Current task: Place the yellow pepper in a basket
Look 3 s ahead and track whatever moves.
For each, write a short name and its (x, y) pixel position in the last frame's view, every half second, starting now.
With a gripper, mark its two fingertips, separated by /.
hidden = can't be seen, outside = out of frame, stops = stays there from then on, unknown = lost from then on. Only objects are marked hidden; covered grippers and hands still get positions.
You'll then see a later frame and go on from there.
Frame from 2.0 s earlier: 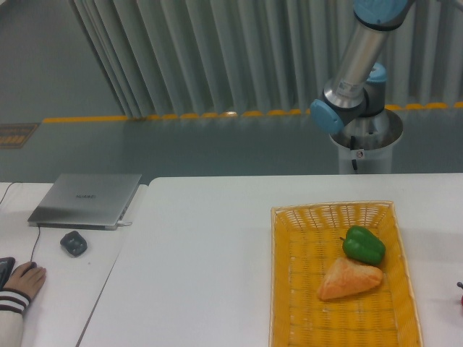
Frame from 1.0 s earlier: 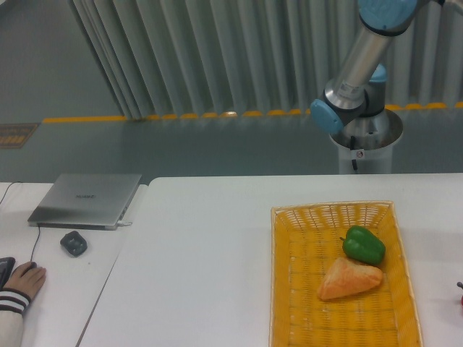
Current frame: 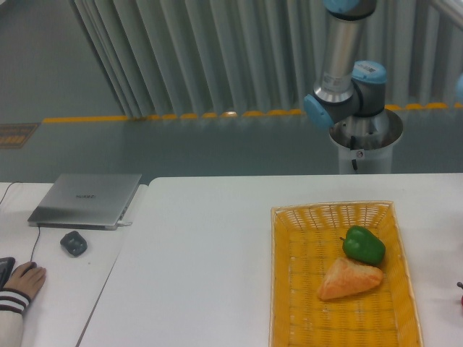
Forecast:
yellow bell pepper: hidden (378, 250) (344, 272) (327, 307) (327, 320) stops
gripper: outside (422, 239)/(390, 241) (345, 273)/(318, 272) (345, 288)/(310, 287) (351, 269)/(313, 268) (408, 254)/(365, 248) outside/(440, 216)

